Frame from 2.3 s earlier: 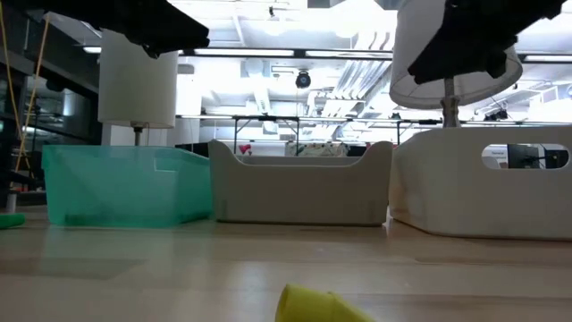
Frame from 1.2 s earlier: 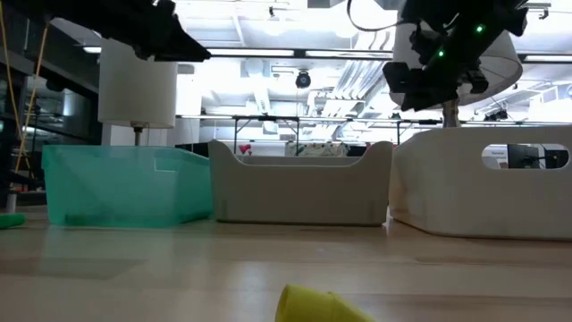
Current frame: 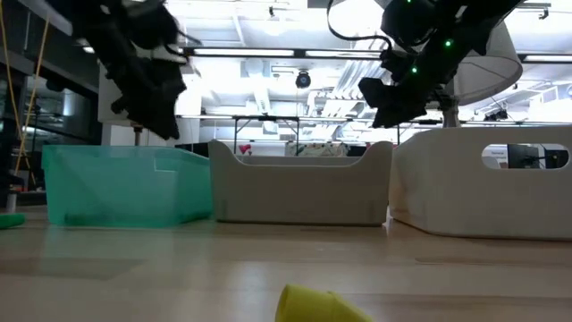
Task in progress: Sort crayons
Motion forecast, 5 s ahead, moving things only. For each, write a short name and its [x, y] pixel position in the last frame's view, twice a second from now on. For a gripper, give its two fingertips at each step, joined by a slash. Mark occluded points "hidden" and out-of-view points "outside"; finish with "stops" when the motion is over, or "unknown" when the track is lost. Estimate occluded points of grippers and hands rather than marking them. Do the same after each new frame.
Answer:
teal crayon: hidden hidden hidden hidden hidden hidden [248, 60] [255, 44] [264, 25] [273, 6] [333, 19]
robot's left gripper: [167, 137]/[176, 137] [158, 180]/[167, 186] [164, 191]/[172, 196] [160, 197]/[166, 200] [165, 200]/[165, 200] [185, 159]/[185, 159] [254, 54]/[254, 54] [255, 39]/[255, 39] [253, 38]/[253, 38] outside outside
robot's right gripper: [374, 125]/[383, 125] [368, 130]/[376, 131] [366, 131]/[374, 133] [366, 131]/[373, 133] [361, 133]/[369, 137] [362, 134]/[368, 136] [323, 79]/[324, 84] [319, 46]/[318, 53] [312, 42]/[313, 44] outside/[309, 7] outside

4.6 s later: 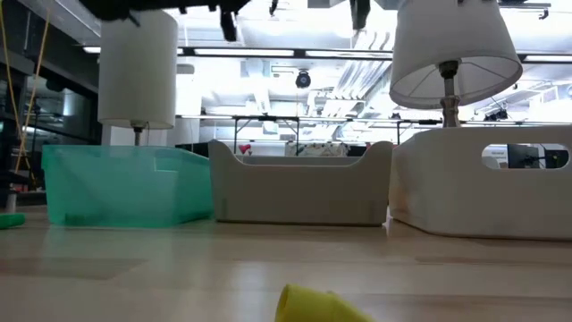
teal crayon: [274, 2] [348, 23] [415, 57] [447, 85] hidden hidden hidden hidden hidden hidden hidden
robot's left gripper: outside [319, 6]/[319, 6] [436, 54]/[436, 54] [427, 89]/[433, 77] [298, 59]/[302, 41] [231, 31]/[235, 10] [216, 5]/outside stops
robot's right gripper: outside outside outside outside outside [413, 91]/[422, 96] [445, 165]/[459, 168] [459, 190]/[472, 194] [457, 203]/[470, 206] [448, 205]/[462, 208] [430, 183]/[441, 186]

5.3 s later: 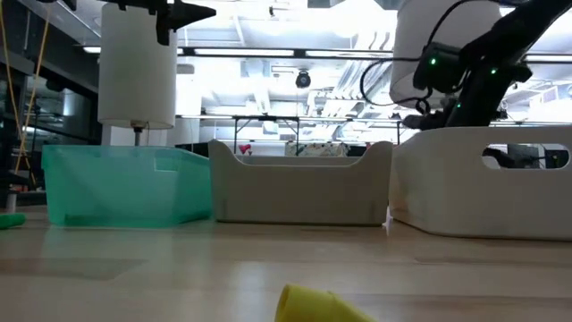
teal crayon: hidden hidden hidden hidden hidden hidden [404, 51] [467, 124] hidden hidden hidden
robot's left gripper: [215, 10]/outside [215, 11]/outside [215, 11]/outside [215, 10]/outside outside outside outside outside [198, 2]/outside [198, 3]/outside [181, 88]/[190, 77]
robot's right gripper: [427, 187]/[437, 191] [425, 199]/[434, 201] [432, 214]/[441, 214] [440, 216]/[441, 216] [398, 172]/[398, 172] [341, 66]/[341, 66] [394, 48]/[394, 48] [440, 128]/[440, 128] [458, 145]/[464, 149] [406, 54]/[417, 80] [351, 15]/[359, 37]

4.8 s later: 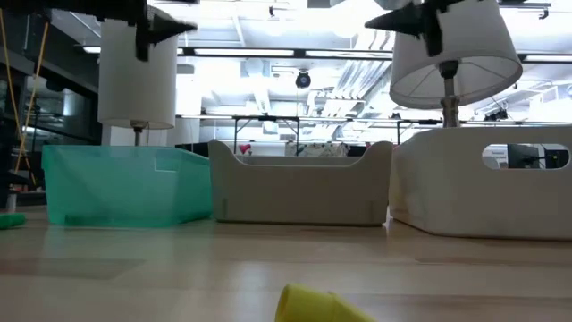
dark crayon: hidden hidden hidden hidden [217, 95] [262, 45] [296, 82] hidden hidden hidden hidden
robot's left gripper: [196, 26]/[199, 5] [172, 150]/[182, 148] [182, 191]/[192, 190] [174, 203]/[179, 203] [210, 128]/[210, 128] [255, 38]/[255, 38] [296, 89]/[296, 89] [278, 128]/[276, 125] [260, 46]/[261, 32] [213, 72]/[217, 62] [170, 154]/[180, 152]
robot's right gripper: outside/[364, 24] [350, 29]/[359, 50] [349, 30]/[358, 51] outside/[355, 24] [354, 7]/[360, 28] [347, 26]/[355, 44] outside/[357, 5] outside/[355, 19] [351, 2]/[357, 23] outside/[364, 18] [360, 46]/[370, 62]

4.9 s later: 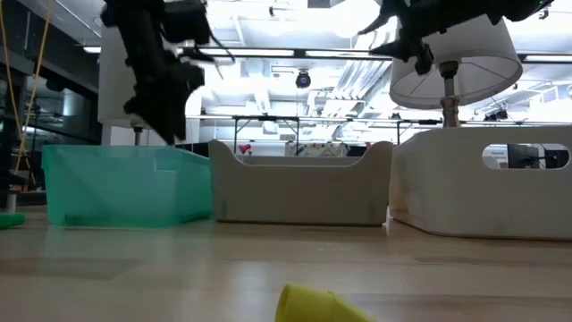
dark crayon: hidden hidden hidden hidden [215, 111] [270, 18] [273, 64] [277, 111] hidden hidden hidden
robot's left gripper: [171, 143]/[181, 140] [166, 186]/[179, 187] [173, 211]/[185, 214] [162, 206]/[162, 206] [221, 104]/[221, 104] [278, 13]/[278, 13] [306, 100]/[306, 100] [282, 131]/[283, 131] [286, 35]/[292, 19] [269, 27]/[274, 14] [263, 22]/[261, 7]
robot's right gripper: [360, 34]/[369, 51] [373, 83]/[387, 97] [372, 80]/[386, 92] [373, 80]/[386, 93] [357, 61]/[367, 78] outside/[347, 7] outside/[347, 23] [347, 8]/[350, 29] [364, 80]/[373, 96] [441, 154]/[463, 159] [455, 193]/[478, 192]

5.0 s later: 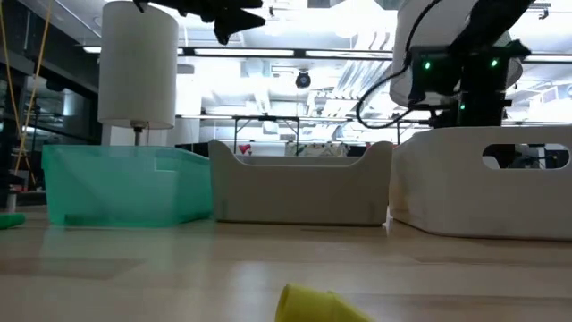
dark crayon: hidden hidden hidden hidden hidden [318, 43] [302, 124] [316, 157] hidden hidden hidden
robot's left gripper: [263, 22]/[261, 7] [261, 11]/outside outside outside [242, 41]/[245, 24] [258, 29]/[257, 7] [221, 9]/outside [197, 18]/outside [119, 26]/outside outside outside
robot's right gripper: [455, 193]/[478, 192] [464, 213]/[478, 208] [461, 214]/[472, 210] [463, 211]/[464, 211] [378, 89]/[378, 90] [315, 41]/[315, 41] [318, 148]/[318, 148] [317, 140]/[323, 149] [371, 79]/[375, 89] [399, 54]/[402, 71] [400, 46]/[403, 69]

